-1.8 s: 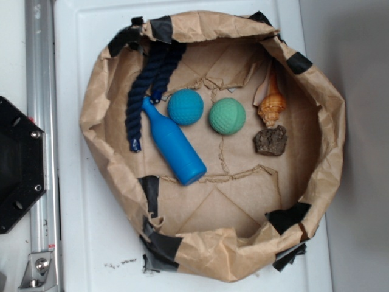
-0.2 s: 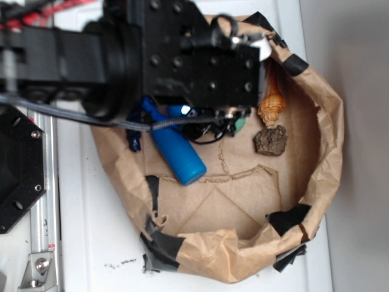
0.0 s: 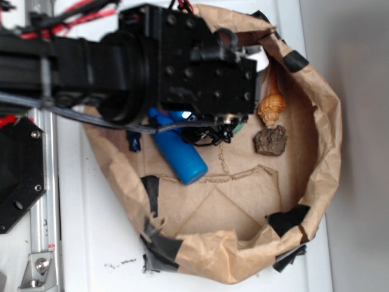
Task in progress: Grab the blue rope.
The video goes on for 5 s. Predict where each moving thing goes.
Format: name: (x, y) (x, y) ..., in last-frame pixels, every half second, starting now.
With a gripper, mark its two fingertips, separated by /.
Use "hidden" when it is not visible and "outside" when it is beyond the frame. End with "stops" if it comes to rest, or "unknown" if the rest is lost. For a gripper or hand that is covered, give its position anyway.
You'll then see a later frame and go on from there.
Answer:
dark blue rope: (151, 85) (151, 85) (151, 80) (152, 79) (154, 77) (150, 82) (146, 88) (146, 87) (146, 82) (151, 76) (153, 75)
blue plastic bottle: (178, 147) (179, 147) (179, 144) (185, 138) (188, 135) (176, 146) (162, 158) (165, 157) (187, 145) (194, 142) (195, 141)
blue dimpled ball: (185, 107) hidden (183, 99) (189, 93) (192, 90) (183, 106) (174, 120) hidden (180, 102) (182, 101) (184, 99)
green dimpled ball: (227, 116) (226, 119) (228, 101) (229, 99) (229, 100) (222, 117) (216, 132) (215, 127) (213, 116) stops
black robot gripper: (173, 62)/(196, 105) (170, 70)/(191, 113) (165, 49)/(185, 85) (174, 43)/(195, 78) (177, 40)/(198, 76) (160, 59)/(184, 95) (146, 79)/(172, 114) (145, 79)/(172, 113) (143, 64)/(169, 94) (153, 48)/(179, 78) (160, 47)/(185, 78)

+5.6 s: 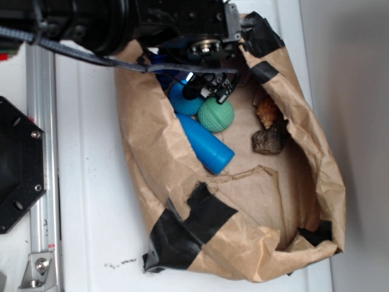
dark blue rope: (155, 74) (152, 82) (151, 86) (151, 88) (151, 88) (152, 84) (151, 84) stops
blue plastic bottle: (197, 139) (194, 144) (193, 148) (193, 150) (193, 150) (197, 145) (197, 144) (196, 145) (196, 149) (195, 152) (194, 156)
blue dimpled ball: (187, 98) (186, 104) (184, 106) (183, 107) (183, 109) (185, 103) (182, 102) (177, 103) stops
green dimpled ball: (216, 114) (216, 120) (216, 124) (216, 125) (216, 125) (217, 117) (214, 116) (210, 116) (208, 118) (207, 121) (205, 125)
black robot gripper: (167, 46)/(193, 79) (166, 52)/(195, 86) (157, 62)/(197, 84) (155, 68)/(201, 80) (155, 67)/(199, 85) (158, 58)/(199, 85) (160, 59)/(194, 83) (162, 63)/(187, 80) (163, 64)/(183, 78) (163, 64)/(180, 77) (163, 64)/(177, 75)

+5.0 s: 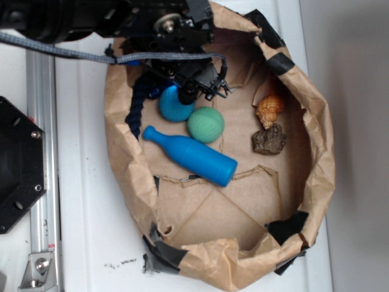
dark blue rope: (149, 86) (150, 86) (152, 85) (158, 79) (161, 77) (165, 75) (163, 79) (161, 82) (159, 86) (184, 100) (203, 116)
blue plastic bottle: (194, 156) (194, 157) (194, 158) (196, 154) (198, 152) (200, 149) (201, 148) (202, 148) (200, 157) (201, 167) (201, 171)
blue dimpled ball: (176, 104) (176, 106) (176, 107) (182, 103) (184, 102) (186, 100) (188, 102) (188, 103) (183, 112) (195, 124) (207, 133)
green dimpled ball: (205, 125) (206, 126) (207, 127) (211, 123) (213, 122) (216, 119) (218, 119) (219, 120) (215, 128) (226, 146) (240, 160)
black robot gripper: (163, 64)/(177, 75) (157, 63)/(183, 83) (152, 62)/(188, 90) (158, 58)/(196, 84) (163, 58)/(201, 82) (169, 56)/(209, 80) (185, 66)/(206, 79) (192, 71)/(204, 79) (188, 79)/(200, 88) (216, 104)/(228, 113) (225, 128)/(237, 137)

